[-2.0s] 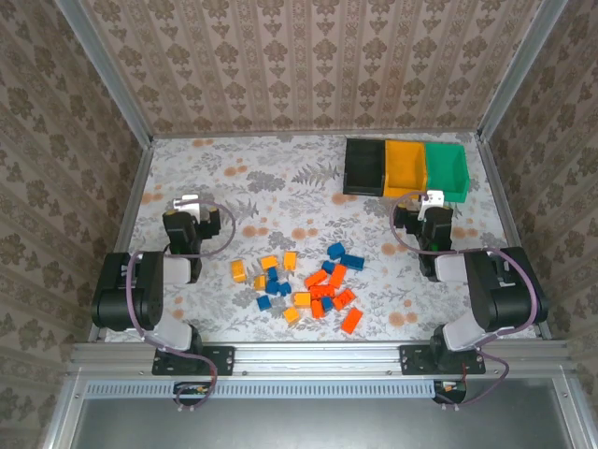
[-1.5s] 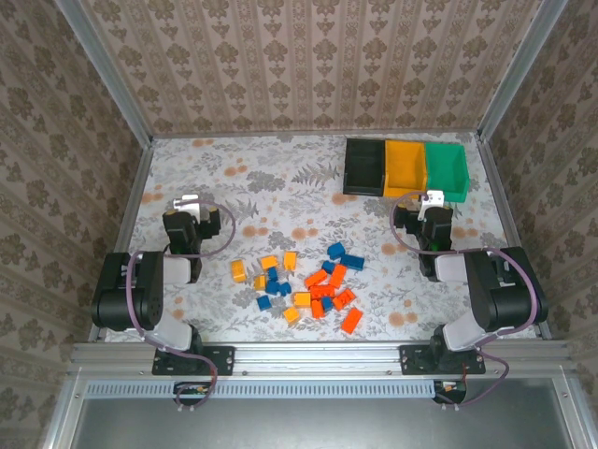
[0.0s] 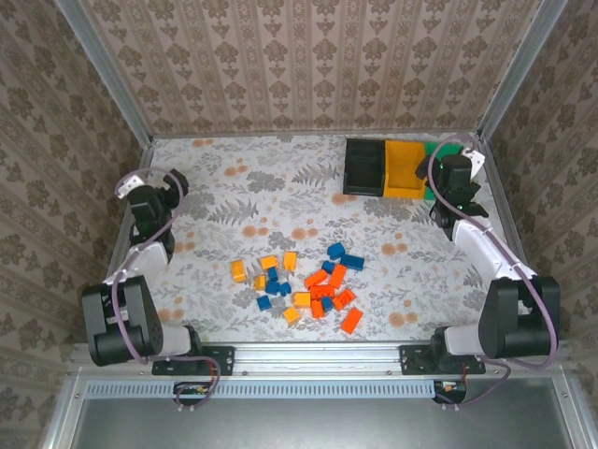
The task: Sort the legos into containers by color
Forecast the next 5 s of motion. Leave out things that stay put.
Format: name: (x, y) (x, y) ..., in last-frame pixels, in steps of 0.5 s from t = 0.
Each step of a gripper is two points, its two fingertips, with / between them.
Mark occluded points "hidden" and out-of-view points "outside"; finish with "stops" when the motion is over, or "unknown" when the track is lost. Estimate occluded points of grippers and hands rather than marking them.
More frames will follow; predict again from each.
joined black, yellow and green bins: (406, 169) (406, 169) (406, 169) (406, 169) (405, 168) (387, 169) (344, 187) (315, 201) (310, 205) stops
robot's left gripper: (152, 196)/(174, 175) (162, 179)/(189, 163) (145, 187)/(165, 165) (160, 190)/(176, 168) (191, 186)/(210, 170) (204, 192)/(224, 176) (206, 198)/(227, 183) (202, 202)/(224, 187) (202, 204)/(225, 189) (210, 207)/(234, 193) (211, 209)/(235, 195)
robot's right gripper: (432, 162)/(462, 181) (417, 164)/(444, 183) (402, 160)/(426, 171) (413, 162)/(436, 171) (418, 171)/(430, 175) (402, 175)/(409, 176) (347, 194)/(354, 194) (329, 205)/(336, 205) (322, 205)/(341, 206) (323, 233)/(347, 230) (323, 244)/(347, 239)

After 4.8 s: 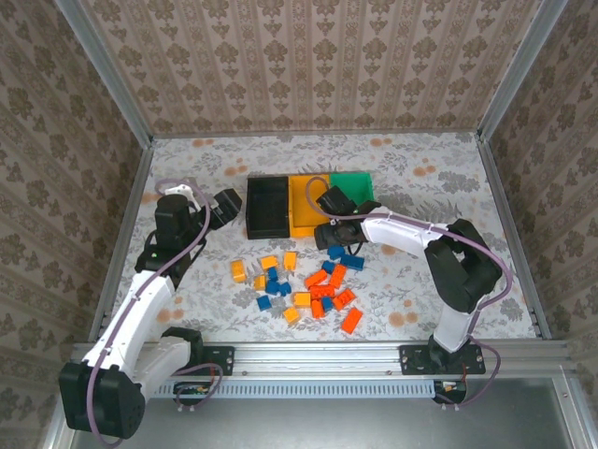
rounded blue lego: (335, 251) hidden hidden hidden hidden hidden hidden hidden hidden (343, 195) (343, 195)
long yellow lego: (238, 270) (238, 270) (238, 270) (238, 270) (238, 270) (238, 270) (239, 271) hidden hidden (264, 208) (264, 208)
robot's left gripper: (211, 209)/(235, 195) (212, 209)/(236, 195) (208, 217)/(233, 201) (205, 217)/(230, 201) (208, 231)/(231, 216) (231, 273)/(252, 269) (231, 273)/(245, 271) (235, 246)/(245, 244) (248, 199)/(257, 196) (254, 197)/(274, 192) (253, 198)/(282, 192)
robot's right gripper: (323, 240)/(347, 235) (326, 252)/(345, 246) (330, 240)/(343, 236) (349, 193)/(362, 193) (339, 182)/(362, 183) (340, 199)/(363, 201) (341, 195)/(364, 197) (343, 195)/(366, 197) (347, 205)/(370, 207) (348, 234)/(372, 235) (342, 297)/(366, 287)

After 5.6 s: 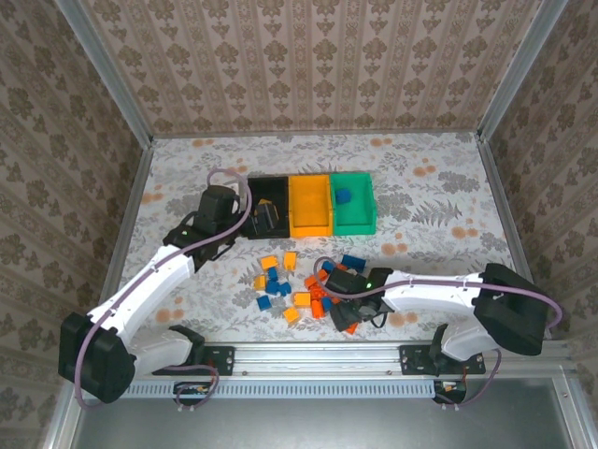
long orange lego: (353, 322) (361, 318) (369, 313) hidden (318, 206) (320, 204) hidden (320, 204) stops
small yellow lego: (269, 262) (269, 262) (269, 262) (269, 262) (269, 262) (269, 262) hidden hidden hidden hidden (277, 221)
robot's left gripper: (241, 219)/(271, 213) (239, 223)/(269, 216) (231, 225)/(260, 215) (227, 227)/(255, 217) (219, 236)/(248, 226) (244, 252)/(269, 250) (251, 259)/(274, 260) (258, 258)/(275, 259) (256, 243)/(269, 243) (256, 202)/(268, 200) (269, 205)/(293, 206)
robot's right gripper: (342, 319)/(368, 307) (361, 321)/(379, 314) (363, 319)/(373, 316) (325, 228)/(335, 227) (306, 192)/(324, 191) (310, 192)/(334, 191) (324, 204)/(348, 203) (326, 207)/(350, 206) (325, 206)/(349, 205) (331, 216)/(355, 215) (335, 216)/(359, 216)

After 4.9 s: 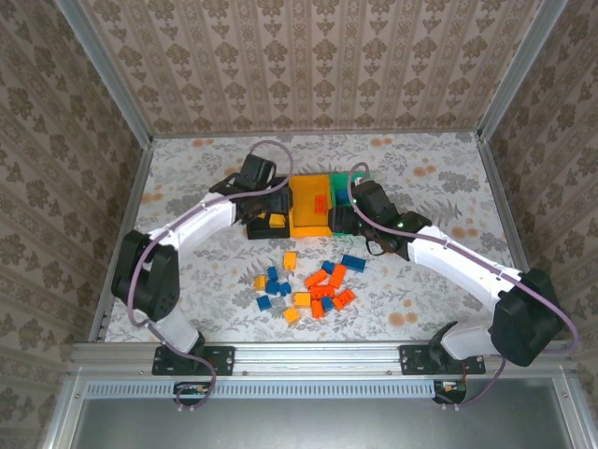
yellow lego: (290, 261) (290, 261) hidden hidden hidden (262, 220) hidden hidden (262, 221) stops
long blue lego: (353, 263) (353, 263) (353, 263) (353, 263) (353, 263) (353, 263) hidden hidden (358, 273) (365, 275) (363, 255)
robot's left gripper: (263, 200)/(286, 200) (282, 246)/(305, 252) (285, 259)/(298, 262) (275, 230)/(286, 232) (258, 198)/(270, 197) (265, 185)/(290, 184) (261, 213)/(292, 214) (254, 231)/(285, 230) (249, 230)/(280, 229) stops
robot's right gripper: (334, 216)/(359, 216) (339, 216)/(363, 216) (343, 213)/(368, 213) (345, 212)/(370, 214) (348, 219)/(373, 221) (351, 236)/(375, 238) (346, 260)/(372, 259) (353, 257)/(379, 257) (352, 264)/(374, 264) (359, 267)/(373, 268) (355, 236)/(368, 237)

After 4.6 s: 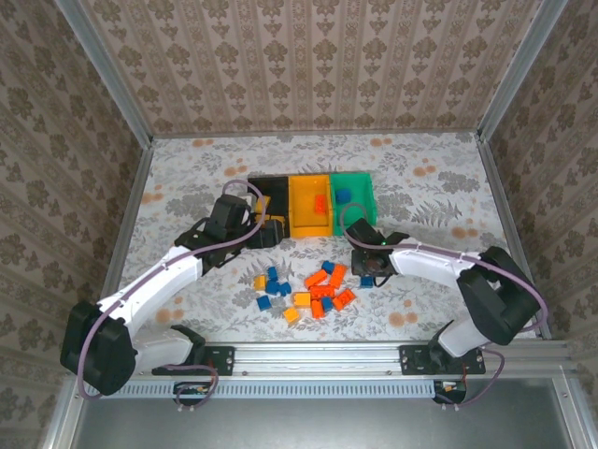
long blue lego: (366, 276) (363, 250) (368, 259) (350, 208) (350, 211) hidden hidden hidden hidden (345, 209) (345, 209)
small blue lego: (272, 273) (272, 273) (272, 273) (272, 273) (272, 273) hidden hidden hidden hidden hidden (347, 189)
robot's left gripper: (247, 231)/(277, 229) (245, 233)/(276, 230) (245, 235)/(275, 232) (241, 233)/(271, 230) (234, 238)/(264, 234) (253, 265)/(278, 267) (264, 266)/(282, 270) (270, 272)/(278, 273) (274, 230)/(280, 231) (330, 174)/(336, 175) (342, 174)/(359, 178)
robot's right gripper: (359, 266)/(372, 266) (356, 238)/(368, 238) (363, 248)/(373, 248) (347, 197)/(357, 198) (338, 185)/(360, 186) (341, 212)/(365, 214) (345, 210)/(368, 212) (347, 208)/(370, 211) (351, 209)/(374, 212) (363, 220)/(387, 225) (367, 223)/(391, 228)

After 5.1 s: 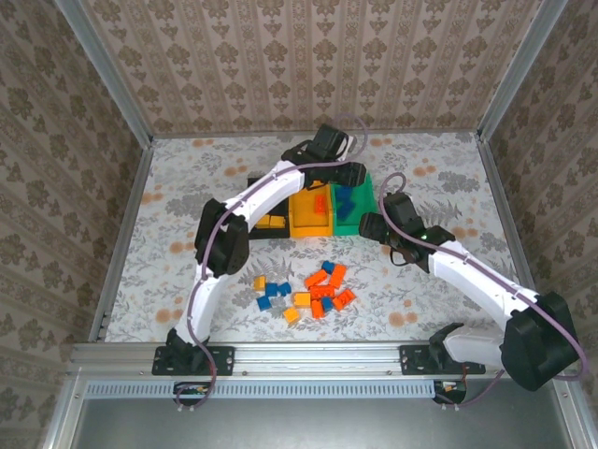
long orange lego: (337, 275) (337, 275) hidden hidden (351, 264) hidden hidden hidden hidden hidden (307, 206)
robot's left gripper: (341, 173)/(360, 177) (288, 177)/(319, 179) (252, 225)/(283, 227) (246, 229)/(278, 230) (243, 229)/(275, 229) (239, 231)/(271, 230) (232, 234)/(263, 230) (229, 244)/(256, 239) (243, 265)/(268, 265) (252, 278)/(265, 279) (254, 274)/(258, 274)
robot's right gripper: (367, 222)/(391, 228) (336, 258)/(361, 255) (331, 280)/(355, 274) (345, 268)/(368, 265) (347, 257)/(371, 259) (361, 262)/(370, 263) (344, 218)/(354, 218) (303, 196)/(312, 195) (299, 197)/(320, 195) (310, 201)/(331, 200) (316, 201)/(337, 201)

